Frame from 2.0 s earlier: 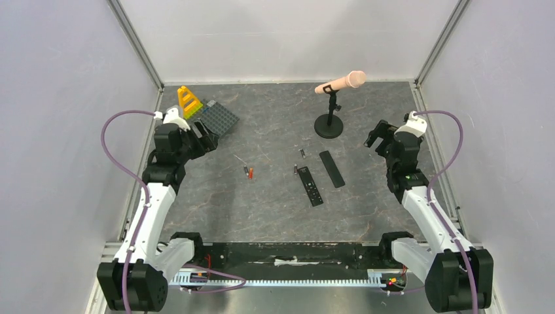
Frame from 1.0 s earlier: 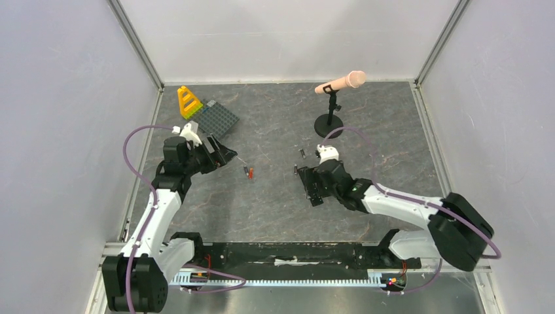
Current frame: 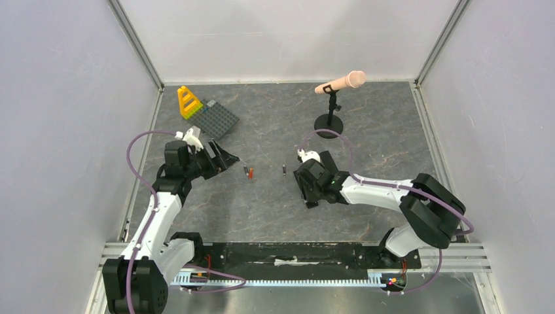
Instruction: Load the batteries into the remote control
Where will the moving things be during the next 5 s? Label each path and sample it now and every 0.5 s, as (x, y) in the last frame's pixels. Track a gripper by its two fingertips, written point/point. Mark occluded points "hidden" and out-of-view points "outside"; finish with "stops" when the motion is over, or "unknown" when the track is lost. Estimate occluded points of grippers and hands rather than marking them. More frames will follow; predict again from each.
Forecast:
black remote control with buttons: (306, 187) (282, 169) (266, 163) (267, 162) (268, 163) (267, 167) (269, 173) (274, 171) (274, 165) (283, 144) (287, 133)
small black battery cover: hidden hidden hidden hidden hidden hidden hidden hidden (272, 147) (287, 126) (294, 115)
black battery: (284, 170) (275, 171) hidden (261, 171) stops
robot's left gripper: (224, 166)/(238, 159) (237, 160)/(245, 155) (257, 153)/(262, 152) (264, 150)/(267, 146) (267, 150)/(268, 147) (263, 152)/(267, 149) (264, 162)/(271, 159) (265, 161)/(272, 159) (259, 152)/(271, 147) (263, 149)/(270, 145) (279, 149)/(282, 147)
robot's right gripper: (304, 195)/(313, 192) (279, 175)/(285, 175) (269, 168)/(270, 170) (270, 169)/(271, 171) (270, 171)/(272, 173) (269, 167)/(280, 168) (263, 170)/(277, 164) (266, 173)/(270, 172) (267, 169)/(270, 169) (279, 142)/(280, 143) (284, 127)/(284, 128)

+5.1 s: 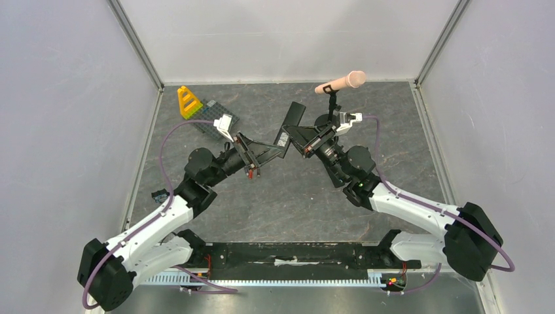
black remote control with buttons: (289, 130) (289, 137) (297, 162) (298, 184) (297, 189) (294, 179) (291, 163) (287, 156) (287, 158) (289, 165) (287, 168)
small black battery cover: (296, 112) (297, 120) (311, 150) (316, 177) (314, 184) (312, 179) (308, 169) (305, 165) (304, 168) (306, 175) (304, 177)
robot's left gripper: (282, 149)/(284, 147) (281, 153)/(281, 153) (283, 178)/(283, 178) (281, 192)/(281, 193) (278, 198)/(278, 198) (281, 184)/(283, 192) (285, 152)/(288, 152) (283, 148)/(284, 146) (282, 149)/(283, 148) (283, 154)/(284, 153) (283, 159)/(283, 158)
robot's right gripper: (284, 126)/(284, 128) (294, 131)/(296, 138) (310, 141)/(326, 138) (299, 175)/(307, 164) (301, 190)/(303, 184) (300, 185)/(300, 183) (295, 161)/(295, 161) (290, 158)/(290, 159) (290, 161)/(290, 162) (294, 167)/(293, 168) (294, 173)/(294, 174)

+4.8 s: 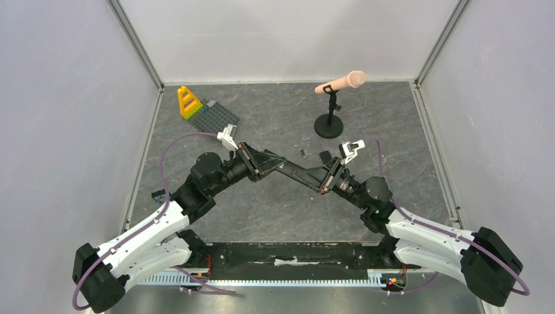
black remote control with buttons: (288, 167) (285, 169) (272, 157) (271, 161) (271, 165) (269, 164) (252, 168) (239, 166) (228, 160) (218, 157) (218, 158)
small black battery cover: (305, 177) (303, 177) (289, 162) (288, 166) (288, 172) (285, 170) (286, 171) (294, 185) (298, 190) stops
robot's left gripper: (283, 157)/(283, 156) (279, 159)/(280, 158) (265, 150)/(266, 149) (265, 155)/(266, 154) (266, 157)/(267, 156) (264, 157)/(266, 156) (251, 163)/(253, 162) (238, 160)/(240, 159) (224, 152)/(226, 151) (215, 151)/(218, 150) (215, 152)/(217, 151)
robot's right gripper: (294, 171)/(294, 172) (292, 172)/(292, 173) (295, 167)/(296, 170) (289, 166)/(293, 170) (289, 172)/(292, 174) (291, 172)/(292, 173) (292, 168)/(292, 169) (302, 191)/(305, 192) (285, 165)/(300, 166) (258, 167)/(267, 165) (258, 169)/(263, 168)

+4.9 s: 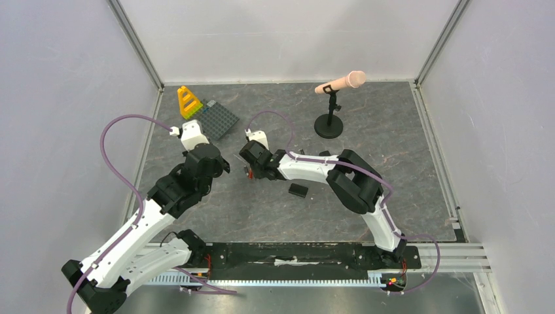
black remote control with buttons: (218, 158) (222, 158) (266, 159) (287, 153) (292, 144) (291, 144) (291, 143) stops
robot's left gripper: (215, 152)/(217, 151) (218, 152)/(221, 151) (270, 152)/(272, 152) (291, 144)/(292, 145) (294, 134)/(295, 134) (293, 136)/(293, 136) (293, 134)/(293, 133) stops
robot's right gripper: (258, 170)/(264, 168) (264, 170)/(264, 170) (303, 144)/(304, 144) (304, 145)/(304, 144) (297, 148)/(298, 148) (297, 146)/(297, 146) (296, 148)/(296, 148) (297, 149)/(297, 149) (297, 150)/(298, 149) (295, 152)/(299, 148) (292, 150)/(308, 136)

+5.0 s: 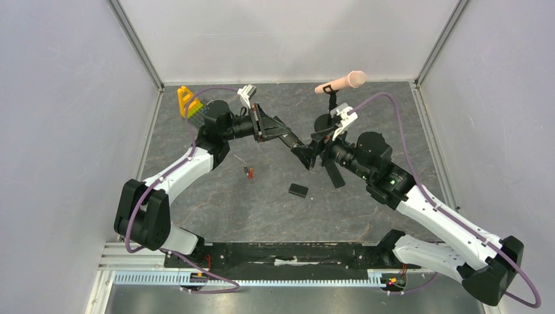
black remote control with buttons: (289, 139) (288, 138) (287, 139) (286, 138) (280, 136) (261, 141) (229, 151) (216, 154) (222, 155) (242, 155) (256, 149)
black battery: (296, 147) (295, 147) (294, 147) (293, 147) (290, 147) (271, 152) (238, 160) hidden hidden (256, 167) (266, 161)
orange battery: (251, 173) (251, 173) (251, 173) (251, 173) (251, 173) (251, 173) (251, 173) hidden hidden (293, 158) (293, 156)
robot's left gripper: (290, 131)/(291, 130) (289, 129)/(289, 129) (287, 131)/(288, 130) (287, 130)/(288, 129) (285, 129)/(286, 128) (260, 128)/(261, 128) (222, 142)/(223, 141) (207, 147)/(209, 147) (209, 149)/(211, 149) (237, 148)/(239, 148) (260, 140)/(261, 141)
robot's right gripper: (292, 148)/(310, 135) (292, 140)/(310, 144) (290, 145)/(300, 152) (291, 147)/(295, 151) (289, 144)/(297, 153) (290, 139)/(301, 141) (255, 171)/(267, 168) (248, 172)/(256, 170) (253, 173)/(255, 173) (291, 169)/(292, 168) (301, 157)/(302, 156)

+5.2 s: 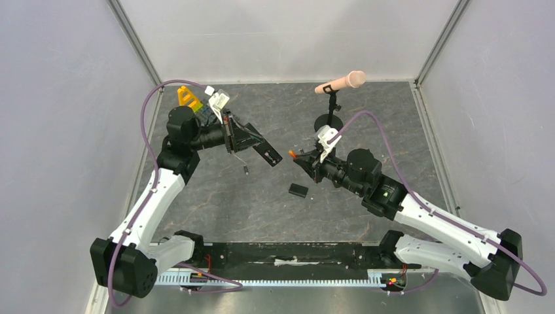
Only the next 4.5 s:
black remote control with buttons: (263, 145) (264, 145) (265, 147) (270, 148) (277, 157) (282, 163) (283, 163) (284, 164) (284, 163) (286, 158)
black battery: (272, 157) (274, 157) (275, 160) (278, 161) (285, 169) (290, 175) (290, 176) (290, 176) (291, 176) (294, 170)
orange battery: (292, 154) (287, 163) (285, 173) (286, 156) (292, 163) (294, 169) (292, 172) (291, 173) hidden hidden
robot's left gripper: (263, 137)/(263, 138) (265, 137)/(265, 138) (266, 138)/(267, 139) (272, 135)/(272, 134) (278, 146)/(278, 145) (282, 155)/(283, 154) (282, 156)/(283, 155) (283, 155)/(284, 155) (284, 156)/(284, 155) (286, 150)/(286, 149)
robot's right gripper: (294, 157)/(295, 156) (285, 165)/(286, 163) (287, 175)/(287, 173) (288, 140)/(289, 140) (299, 163)/(300, 163) (298, 173)/(299, 172) (296, 176)/(297, 176) (295, 176)/(297, 174) (292, 176)/(302, 169) (292, 161)/(312, 154)

